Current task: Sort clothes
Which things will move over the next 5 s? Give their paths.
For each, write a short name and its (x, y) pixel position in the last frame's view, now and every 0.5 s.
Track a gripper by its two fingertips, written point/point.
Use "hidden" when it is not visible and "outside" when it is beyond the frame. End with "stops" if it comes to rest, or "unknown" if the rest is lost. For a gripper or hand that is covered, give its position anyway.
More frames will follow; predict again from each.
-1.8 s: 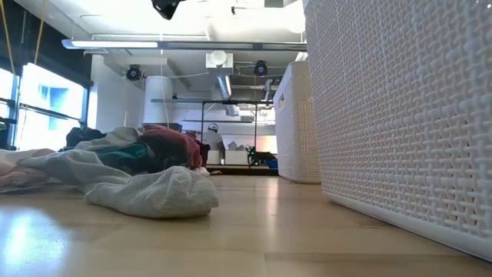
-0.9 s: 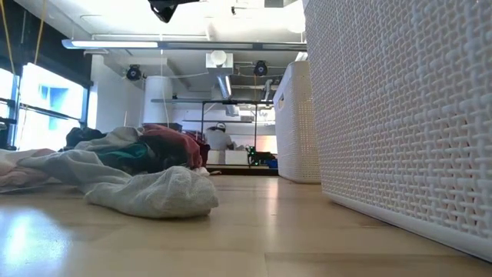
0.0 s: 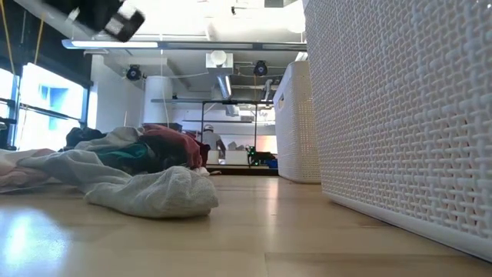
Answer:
light grey long sock: (131, 187) (135, 188) (139, 188) (150, 159) (186, 23) (146, 15) (156, 14) (288, 15) hidden hidden hidden
pale pink garment: (26, 169) (26, 169) (26, 169) (26, 169) (26, 169) (26, 169) (26, 169) (26, 169) (26, 169) (26, 169) (35, 154)
robot's left gripper: (95, 33)/(71, 19) (104, 135)/(83, 130) (125, 189)/(103, 190) (150, 135)/(149, 134) outside outside outside outside (182, 12)/outside (188, 16)/(191, 1) (69, 95)/(67, 82)
robot's right gripper: outside outside outside outside outside outside outside outside (342, 61)/(344, 61) (337, 84)/(346, 85) outside

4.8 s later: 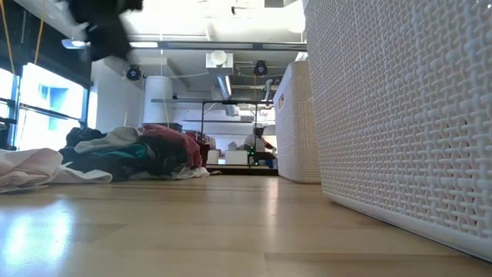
pale pink garment: (26, 169) (48, 132) (70, 95) (92, 58) (126, 42) (159, 27) (192, 12) (188, 10) (186, 11) (230, 15) (248, 13)
robot's left gripper: (132, 65)/(132, 51) outside outside outside outside outside outside outside outside outside outside
robot's right gripper: (304, 33)/(312, 40) outside outside outside outside outside outside outside outside outside outside

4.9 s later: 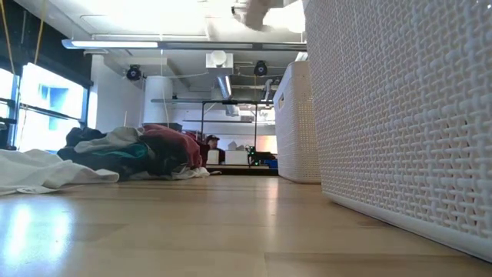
pale pink garment: (255, 12) (219, 19) hidden hidden hidden hidden hidden hidden hidden hidden hidden
white garment: (46, 172) (46, 172) (46, 172) (46, 172) (46, 172) (46, 172) (46, 172) (49, 172) (81, 135) (150, 80) (177, 46)
robot's left gripper: outside outside outside outside outside (131, 75)/(138, 62) (9, 167)/(23, 162) (8, 185)/(15, 183) (94, 102)/(94, 102) outside outside

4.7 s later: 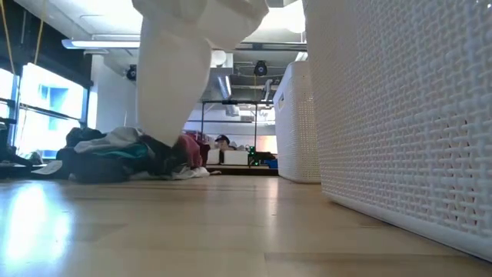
white garment: (183, 54) (173, 39) (224, 38) (300, 42) hidden hidden hidden hidden hidden hidden hidden
grey short sock: (111, 139) (111, 139) (111, 139) (111, 139) (111, 139) (111, 139) (111, 139) (111, 140) (111, 143) (117, 112) (124, 78)
robot's left gripper: outside outside outside outside outside (166, 3)/outside (121, 86)/(130, 84) (118, 117)/(127, 118) (130, 144)/(133, 146) (125, 113)/(125, 113) (149, 13)/(149, 13)
robot's right gripper: outside outside outside (338, 5)/(339, 5) (358, 64)/(362, 64) (346, 57)/(357, 60) outside outside outside outside outside

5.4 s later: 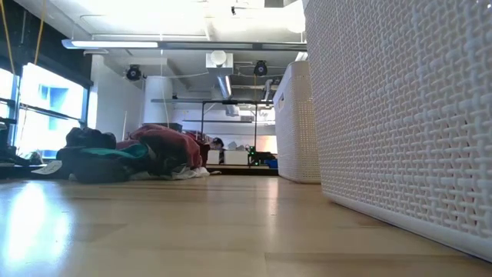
robot's left gripper: outside outside outside outside outside outside outside outside outside (154, 5)/outside (139, 12)/outside
robot's right gripper: outside outside outside outside outside outside (371, 5)/(371, 5) (390, 80)/(392, 80) (391, 90)/(407, 91) (368, 33)/(381, 43) outside

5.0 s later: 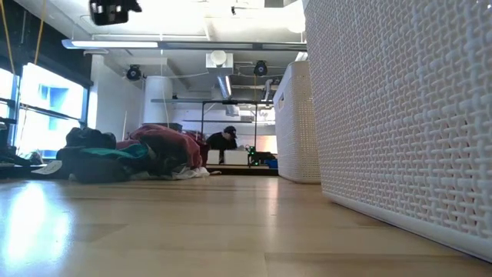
black and teal garment: (125, 160) (125, 160) (125, 160) (125, 160) (125, 160) (125, 160) (125, 160) (125, 161) (140, 141) (165, 109) (188, 82)
robot's left gripper: (139, 12)/outside (65, 39)/(65, 29) (43, 85)/(41, 76) (71, 116)/(80, 109) (80, 146)/(90, 143) (107, 141)/(111, 134) (108, 135)/(107, 120) (102, 169)/(109, 168) (118, 104)/(118, 104) outside outside

